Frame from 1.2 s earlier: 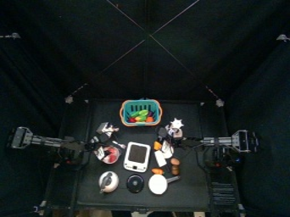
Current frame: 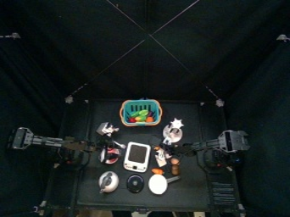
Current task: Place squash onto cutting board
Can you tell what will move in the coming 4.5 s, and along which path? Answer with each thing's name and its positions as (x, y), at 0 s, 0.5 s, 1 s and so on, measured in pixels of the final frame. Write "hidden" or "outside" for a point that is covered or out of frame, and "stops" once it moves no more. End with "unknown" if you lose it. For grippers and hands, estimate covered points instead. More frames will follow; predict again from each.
orange squash piece: (158, 146) (158, 146) (158, 146) (156, 147) (152, 149) (149, 151) (138, 154) (136, 154) (138, 153) (139, 153)
robot's right gripper: (157, 150) (156, 146) (156, 145) (156, 146) (156, 146) (149, 147) (140, 157) (140, 152) stops

